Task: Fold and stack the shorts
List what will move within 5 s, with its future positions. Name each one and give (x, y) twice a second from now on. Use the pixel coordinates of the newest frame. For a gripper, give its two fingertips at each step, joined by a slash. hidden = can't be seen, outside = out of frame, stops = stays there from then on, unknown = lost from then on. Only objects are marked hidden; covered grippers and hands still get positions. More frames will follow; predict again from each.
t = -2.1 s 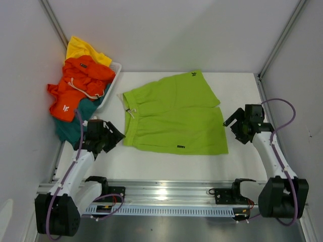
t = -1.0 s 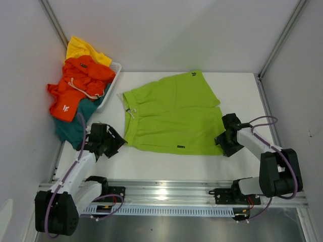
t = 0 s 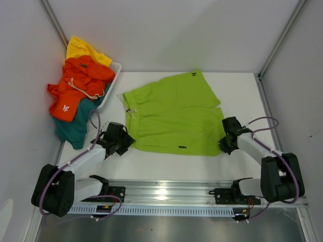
lime green shorts: (176, 117) (177, 118) (177, 119) (178, 120) (181, 124) (182, 123) (182, 118) (181, 120) (184, 126) (179, 127) (176, 125)
robot's left gripper: (127, 149)/(134, 141) (130, 143)/(130, 143) (129, 145)/(129, 145) (128, 144)/(128, 144) (125, 141)/(125, 141) (123, 135)/(123, 135) (121, 126)/(121, 126) (124, 136)/(124, 136) (120, 133)/(120, 133) (119, 126)/(119, 126) (121, 115)/(121, 115)
robot's right gripper: (222, 149)/(222, 149) (222, 150)/(222, 150) (228, 151)/(228, 151) (239, 140)/(239, 140) (242, 132)/(242, 132) (232, 113)/(232, 113) (231, 103)/(231, 103) (243, 118)/(243, 118) (236, 115)/(236, 115) (223, 107)/(223, 107) (215, 99)/(215, 99)

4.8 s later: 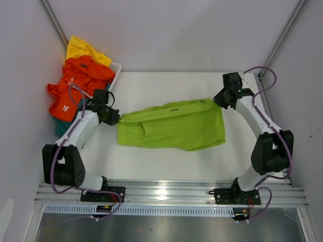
lime green shorts: (177, 127) (176, 123) (175, 120) (175, 120) (175, 120) (180, 119) (183, 119) (183, 119) (184, 121) (186, 126) (185, 130)
robot's left gripper: (119, 120)/(119, 120) (116, 117)/(124, 104) (109, 111)/(120, 98) (116, 128)/(128, 118) (118, 131)/(130, 122) (118, 137)/(130, 129) (124, 138)/(136, 131) (137, 138)/(146, 129) (138, 132)/(144, 121) (135, 121)/(142, 110) (140, 114)/(147, 107)
robot's right gripper: (217, 102)/(217, 102) (208, 90)/(218, 100) (210, 86)/(222, 96) (173, 105)/(173, 105) (144, 113)/(144, 113) (144, 119)/(144, 119) (154, 118)/(154, 118) stops

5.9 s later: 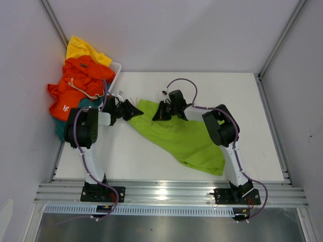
lime green shorts: (184, 137) (179, 134) (175, 131) (174, 131) (173, 132) (174, 131) (176, 130) (176, 131) (174, 132) (167, 134) (163, 135)
robot's left gripper: (141, 115)/(143, 113) (138, 115)/(141, 114) (128, 119)/(131, 117) (124, 118)/(128, 117) (123, 118)/(127, 117) (127, 115)/(132, 114) (139, 105)/(144, 105) (137, 108)/(142, 108) (137, 110)/(142, 110) (135, 114)/(140, 114) (133, 113)/(139, 113)
robot's right gripper: (153, 120)/(153, 120) (150, 120)/(150, 120) (145, 118)/(147, 119) (160, 116)/(160, 116) (162, 111)/(162, 111) (161, 112)/(161, 112) (155, 113)/(155, 113) (170, 107)/(170, 107) (164, 145)/(164, 145) (148, 145)/(148, 145) (146, 144)/(146, 144)

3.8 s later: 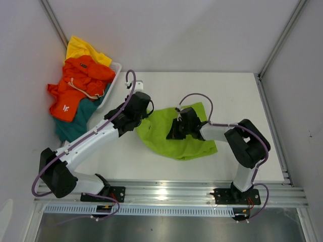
lime green shorts: (177, 132) (169, 133) (162, 135) (164, 135) (166, 135) (168, 135) (171, 135) (173, 135) (174, 132) (174, 131) (167, 138)
robot's left gripper: (138, 109)/(143, 109) (137, 114)/(142, 114) (132, 112)/(137, 112) (135, 115)/(140, 115) (143, 116)/(148, 117) (159, 116)/(164, 118) (174, 120)/(179, 122) (181, 122)/(186, 124) (185, 119)/(189, 121) (180, 118)/(184, 120) (167, 121)/(171, 123)
robot's right gripper: (167, 137)/(167, 137) (154, 146)/(154, 146) (143, 146)/(143, 146) (156, 131)/(156, 131) (186, 131)/(186, 131) (190, 136)/(190, 136) (190, 135)/(190, 135) (196, 132)/(196, 132) (205, 131)/(205, 131) (204, 137)/(204, 137) (192, 156)/(192, 156)

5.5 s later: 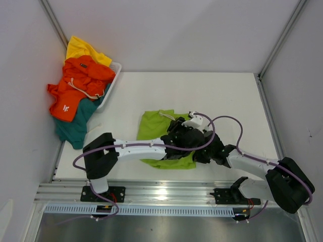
lime green shorts: (167, 140) (169, 139) (170, 140) (171, 141) (172, 141) (171, 141) (170, 141) (168, 138) (165, 135) (163, 131) (164, 136)
robot's left gripper: (172, 121)/(177, 123) (180, 123)/(185, 125) (176, 122)/(193, 130) (166, 116)/(184, 121) (169, 123)/(186, 128) (170, 109)/(187, 114) (171, 112)/(185, 117) (172, 109)/(185, 113) (162, 92)/(177, 94) (154, 88)/(170, 89) (152, 96)/(168, 96)
robot's right gripper: (191, 159)/(191, 159) (192, 158)/(192, 158) (193, 157)/(193, 157) (199, 153)/(203, 155) (190, 141)/(199, 145) (184, 134)/(192, 137) (185, 132)/(185, 132) (182, 123)/(182, 123) (180, 120)/(180, 120) (171, 103)/(171, 103) (175, 118)/(175, 118)

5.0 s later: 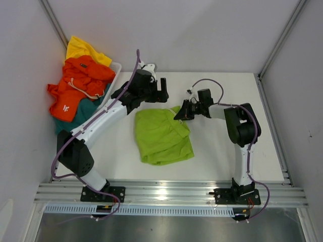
lime green shorts: (164, 136) (165, 135) (165, 135) (165, 135) (165, 135) (163, 131) (169, 125) (180, 125) (181, 125) (181, 125) (186, 124)
robot's left gripper: (152, 96)/(168, 96) (148, 106)/(165, 108) (140, 106)/(156, 106) (141, 106)/(157, 107) (140, 105)/(156, 106) (140, 105)/(156, 105) (140, 106)/(156, 106) (141, 107)/(157, 107) (150, 109)/(163, 110) (157, 111)/(163, 111) (160, 108)/(166, 108)
robot's right gripper: (175, 119)/(175, 119) (175, 113)/(184, 116) (172, 135)/(185, 141) (169, 146)/(180, 157) (166, 144)/(174, 158) (166, 142)/(170, 152) (185, 140)/(185, 140) (199, 119)/(211, 124) (191, 122)/(199, 125) (194, 124)/(194, 124) (199, 113)/(199, 113)

